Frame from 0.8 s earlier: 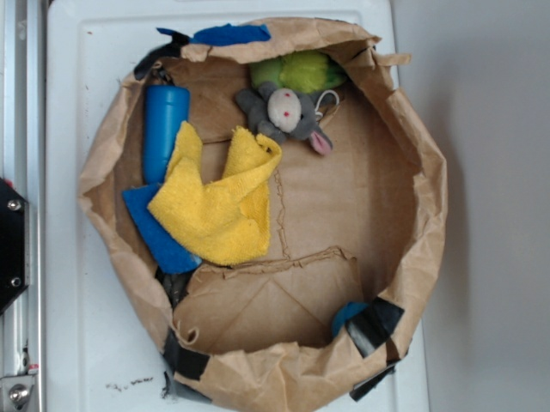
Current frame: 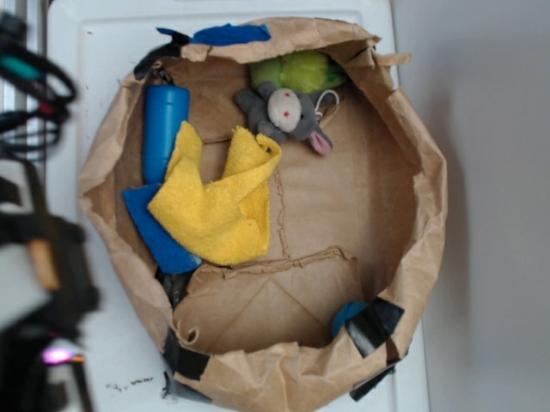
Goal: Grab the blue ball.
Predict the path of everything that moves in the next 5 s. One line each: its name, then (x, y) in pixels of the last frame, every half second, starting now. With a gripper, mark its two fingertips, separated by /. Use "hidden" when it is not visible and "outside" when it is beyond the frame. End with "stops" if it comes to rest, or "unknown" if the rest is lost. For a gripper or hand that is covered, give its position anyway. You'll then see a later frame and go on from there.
black robot gripper: outside (216, 232)/(188, 363) (286, 171)/(247, 291) (299, 142)/(258, 247) (277, 135)/(243, 223) (278, 155)/(247, 232) (301, 202)/(266, 279) (301, 205)/(266, 281) (303, 221)/(266, 290) (310, 251)/(278, 310) (333, 280)/(304, 335)

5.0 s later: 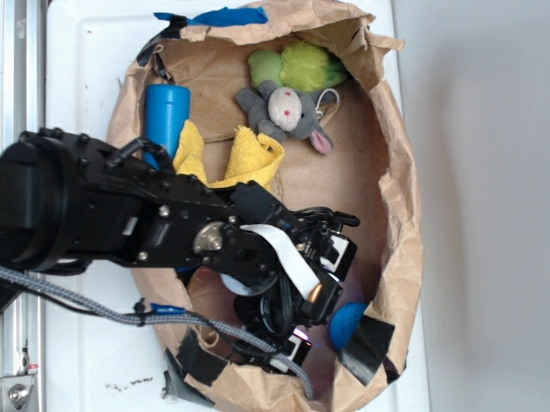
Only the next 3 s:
blue ball: (353, 325) (354, 330) (356, 335) (358, 339) (346, 314) (324, 270) hidden
black robot gripper: (333, 280)/(304, 335) (353, 292)/(324, 345) (366, 304)/(337, 353) (367, 313)/(342, 353) (354, 289)/(329, 329) (325, 235)/(300, 277) (308, 202)/(284, 249)

